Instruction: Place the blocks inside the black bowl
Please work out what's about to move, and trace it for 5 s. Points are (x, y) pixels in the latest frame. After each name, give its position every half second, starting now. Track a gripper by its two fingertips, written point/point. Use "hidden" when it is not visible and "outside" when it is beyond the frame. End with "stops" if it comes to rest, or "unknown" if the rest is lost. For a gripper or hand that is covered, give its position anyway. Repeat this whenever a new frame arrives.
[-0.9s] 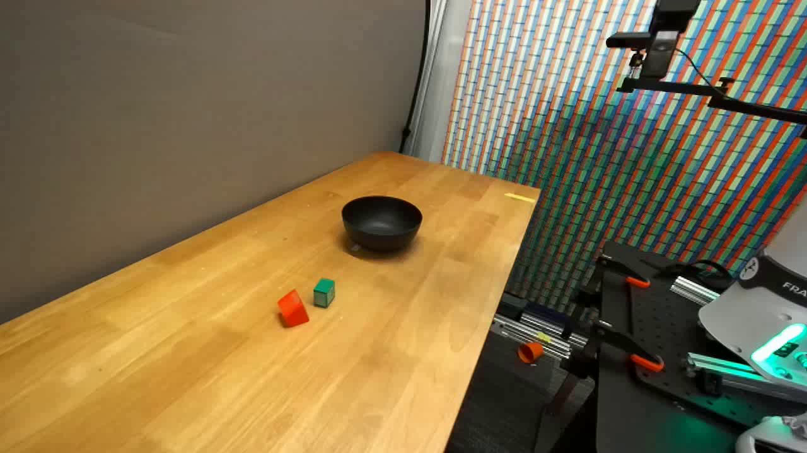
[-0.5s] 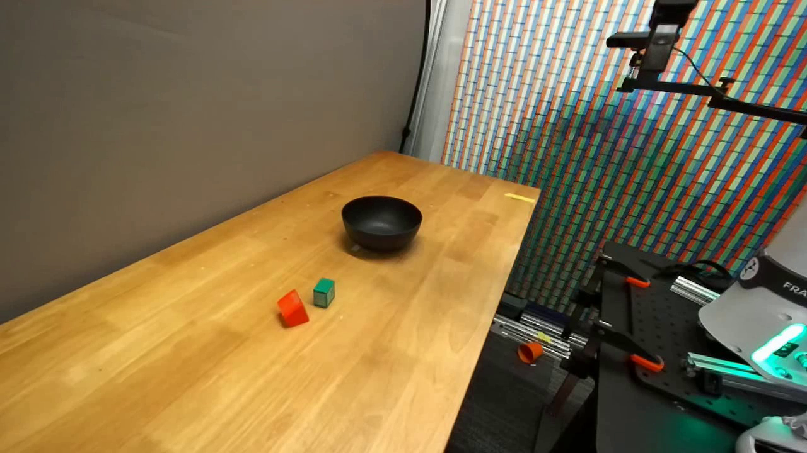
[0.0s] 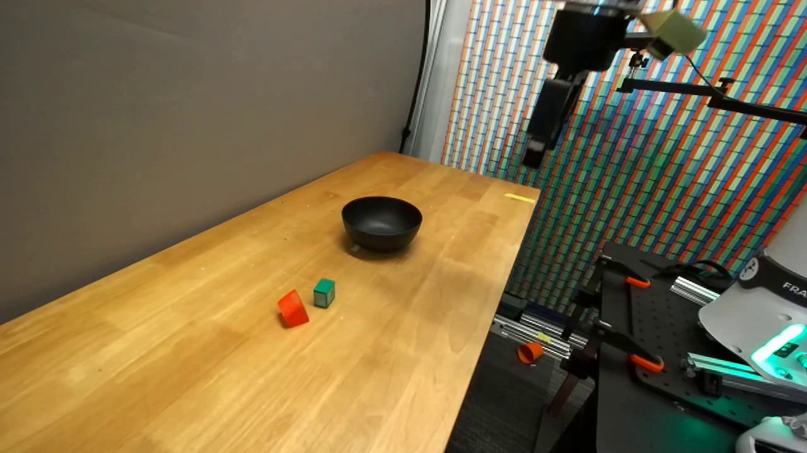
green block: (324, 293) (324, 293) (324, 293) (324, 293) (327, 289) (333, 268) (348, 189) (367, 192) (385, 226) (389, 228) hidden
gripper: (545, 146)/(531, 164) (465, 198)/(446, 224) (395, 242)/(373, 271) (343, 270)/(317, 301) (330, 278)/(316, 296) (339, 273)/(329, 285) (342, 173)/(330, 183) (385, 176)/(375, 185) (401, 191)/(381, 207) (370, 188)/(340, 209) (336, 232)/(299, 257)

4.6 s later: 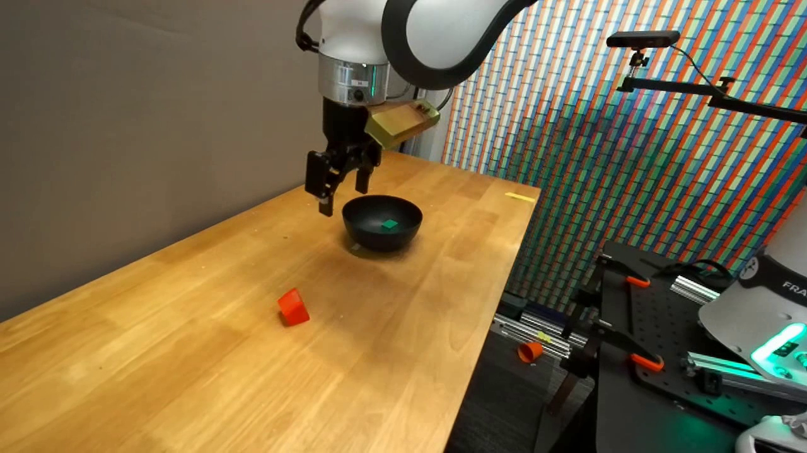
red block: (293, 308) hidden hidden (292, 308) (287, 306) (275, 307) stops
gripper: (358, 193)/(326, 214) (338, 246)/(302, 273) (337, 312)/(305, 351) (309, 310)/(277, 351) (303, 305)/(288, 327) (297, 312)/(290, 322) (299, 313)/(298, 315) (303, 291)/(287, 317) (298, 281)/(274, 325) (296, 294)/(276, 338) (284, 295)/(269, 328)

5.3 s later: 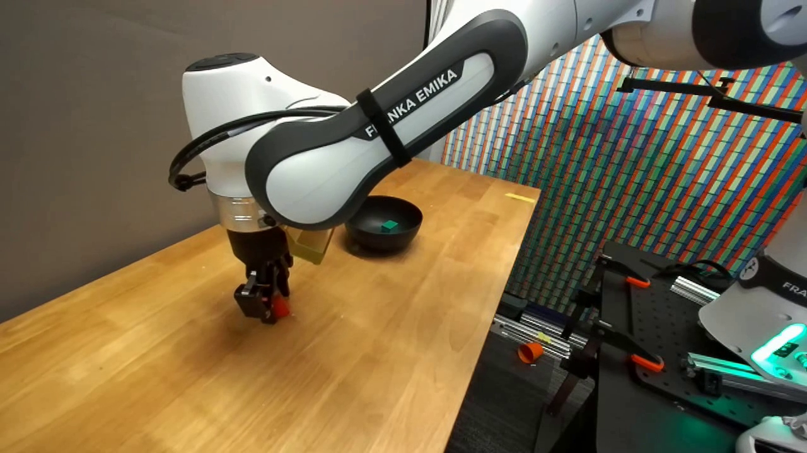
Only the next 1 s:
red block: (275, 305) (310, 256) (344, 207)
gripper: (282, 295)/(270, 319) (302, 237)/(289, 257) (348, 184)/(333, 199)

